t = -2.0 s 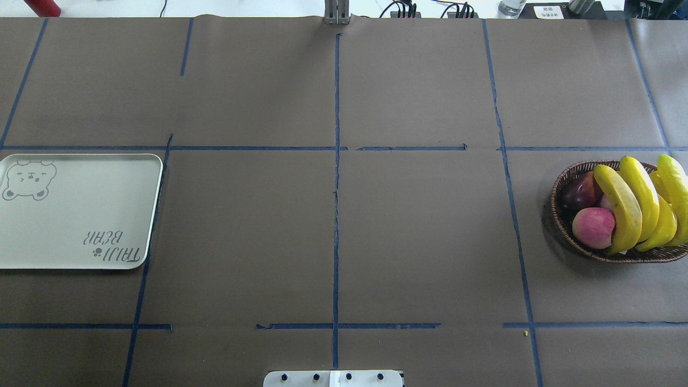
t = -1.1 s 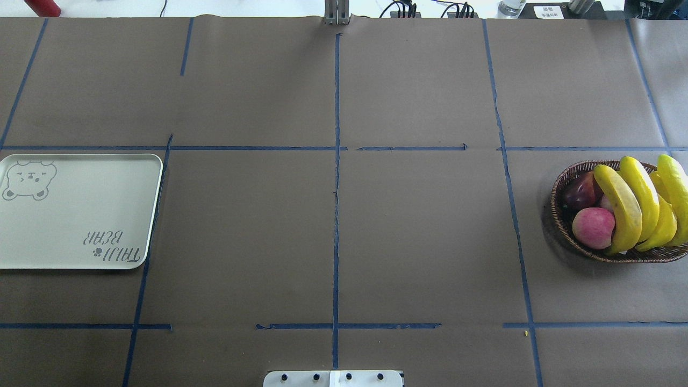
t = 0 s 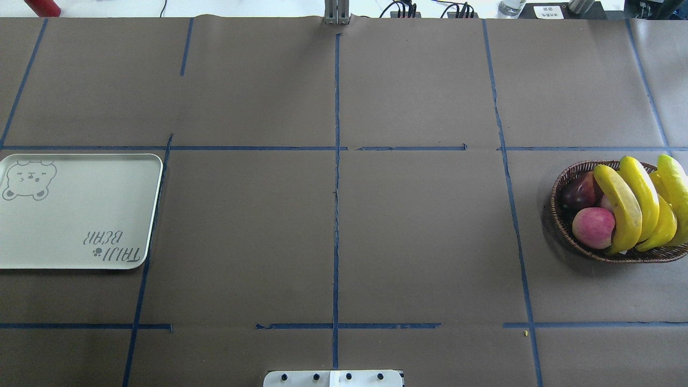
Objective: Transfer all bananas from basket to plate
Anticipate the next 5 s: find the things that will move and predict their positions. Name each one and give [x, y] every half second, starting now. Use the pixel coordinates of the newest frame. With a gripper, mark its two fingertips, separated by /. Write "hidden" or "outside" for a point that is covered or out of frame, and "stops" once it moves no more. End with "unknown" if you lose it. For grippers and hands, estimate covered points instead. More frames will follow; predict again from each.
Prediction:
bright yellow banana: [676, 197] [676, 197] [676, 197] [676, 197] [676, 197] [677, 197] [686, 186] [661, 159] [629, 125] [579, 106] [471, 135]
robot's left gripper: outside outside outside outside outside outside outside outside outside outside [118, 104]/[150, 92]
robot's right gripper: outside outside outside outside [679, 217]/outside [679, 218]/outside outside outside outside [565, 119]/[580, 122] [444, 145]/[460, 147]

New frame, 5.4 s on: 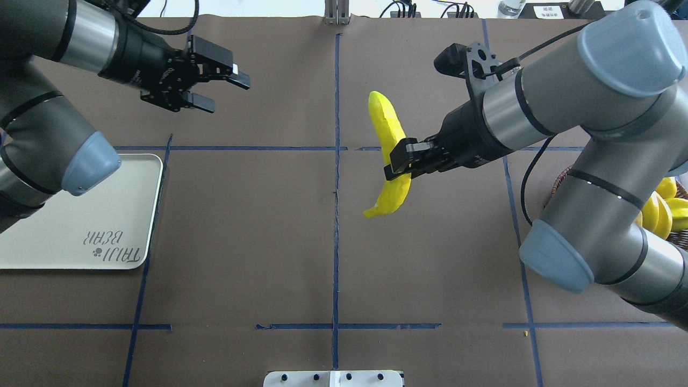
bright yellow banana: [391, 156] [365, 167] [339, 177] [336, 178] [302, 168] [214, 151] [94, 166] [32, 188] [15, 193] stops
robot's left gripper: [218, 108]/[250, 86] [279, 131]/[315, 106] [324, 156]/[362, 132] [336, 154]/[351, 145] [318, 155]/[331, 146] [219, 120]/[233, 113] [101, 139]/[115, 132] [13, 182]/[29, 178] [10, 183]/[26, 180] [5, 180]/[35, 174] [5, 167]/[50, 159]
robot's right gripper: [387, 174]/[403, 174] [342, 189]/[360, 187] [335, 191]/[353, 190] [334, 193]/[352, 192] [325, 192]/[370, 189] [331, 181]/[380, 181] [361, 171]/[408, 173] [385, 164]/[430, 168] [391, 162]/[436, 166] [401, 158]/[446, 163] [471, 151]/[513, 160]

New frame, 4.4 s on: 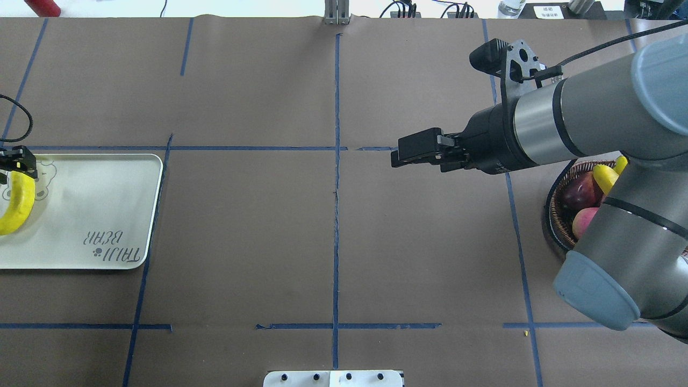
darker yellow banana: [621, 207] [621, 207] [621, 207] [621, 207] [621, 207] [621, 207] [621, 207] [622, 206] [623, 204] [626, 190] [622, 153]
robot's left gripper: [7, 181]/[31, 177] [3, 171]/[47, 163] [10, 157]/[58, 149] [22, 148]/[71, 140] [28, 144]/[76, 137] [29, 143]/[77, 136] [28, 143]/[76, 136] [27, 144]/[76, 136] [26, 145]/[75, 138] [27, 145]/[75, 138] [33, 146]/[81, 139]
robot's right gripper: [395, 160]/[440, 165] [448, 149]/[491, 157] [543, 174]/[587, 179] [597, 202]/[644, 203] [608, 212]/[654, 214] [617, 221]/[661, 223] [620, 223]/[651, 225] [618, 222]/[647, 224] [621, 220]/[640, 221] [640, 197]/[658, 199] [620, 166]/[637, 169]

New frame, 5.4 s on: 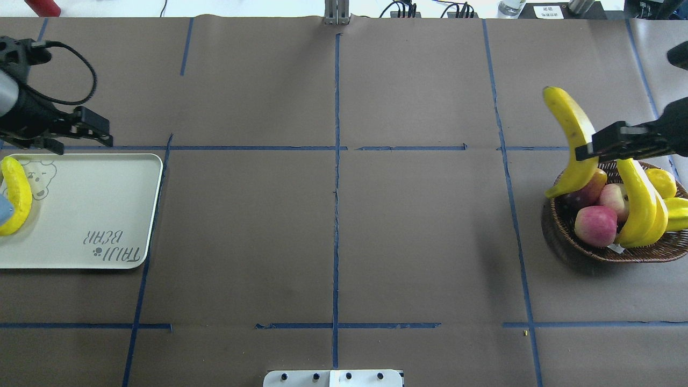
darker yellow banana: [575, 142] [457, 142] [348, 178] [338, 187] [329, 196] [328, 196] [322, 194] [259, 162] [160, 155] [86, 170] [37, 184]
robot's left gripper: [113, 153]/[157, 144] [204, 150]/[239, 127] [247, 142]/[279, 110] [288, 158]/[323, 125] [313, 184]/[350, 155] [334, 185]/[348, 175] [328, 179]/[341, 170] [258, 144]/[271, 135] [146, 150]/[159, 144] [54, 168]/[69, 166] [39, 177]/[55, 175]
robot's right gripper: [532, 153]/[547, 155] [412, 153]/[429, 158] [349, 193]/[367, 197] [330, 213]/[349, 215] [327, 213]/[346, 216] [326, 213]/[346, 216] [318, 210]/[362, 215] [333, 209]/[379, 215] [353, 207]/[398, 213] [360, 200]/[404, 207] [361, 195]/[405, 203]

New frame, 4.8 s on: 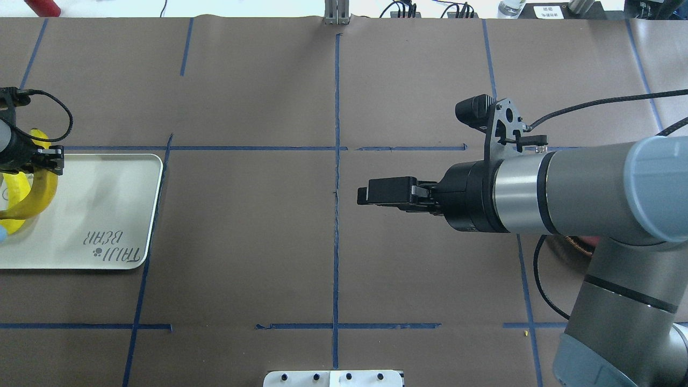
darker yellow banana: [39, 181] [34, 188] [41, 198] stops
robot's left gripper: [43, 174]/[58, 172] [33, 183]/[48, 181] [21, 181]/[63, 176] [36, 165]/[81, 161] [60, 148]/[105, 146] [78, 137]/[122, 136] [81, 140]/[126, 138] [91, 142]/[135, 137] [102, 150]/[144, 145] stops
robot's right gripper: [361, 196]/[405, 204] [361, 194]/[405, 202] [367, 190]/[411, 199] [412, 168]/[457, 178] [481, 159]/[525, 165] [570, 175]/[612, 180] [611, 196]/[654, 201] [624, 201]/[664, 206] [636, 204]/[678, 210] [632, 204]/[672, 210] [627, 207]/[664, 211]

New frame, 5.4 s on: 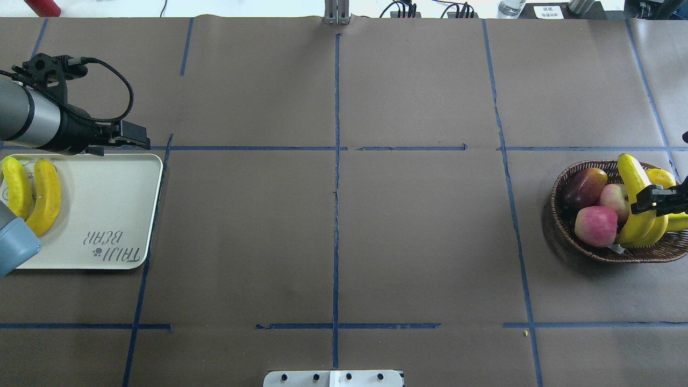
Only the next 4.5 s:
long yellow banana: [640, 200] [646, 191] [644, 174] [607, 143] [470, 161] [348, 182] [336, 192] [324, 201] [322, 201] [318, 198]
robot's left gripper: [104, 151]/[147, 146] [105, 152]/[148, 146] [107, 156]/[149, 150] [116, 156]/[158, 149] [180, 157]/[216, 142] [238, 154]/[272, 130] [285, 161]/[321, 135] [307, 182]/[345, 158] [318, 184]/[345, 167] [319, 176]/[333, 167]
robot's right gripper: [632, 210]/[655, 213] [644, 201]/[661, 204] [656, 185]/[672, 189] [589, 150]/[603, 153] [431, 156]/[446, 160] [340, 203]/[357, 205] [323, 218]/[341, 219] [320, 219]/[338, 220] [319, 219]/[337, 220] [307, 216]/[347, 221]

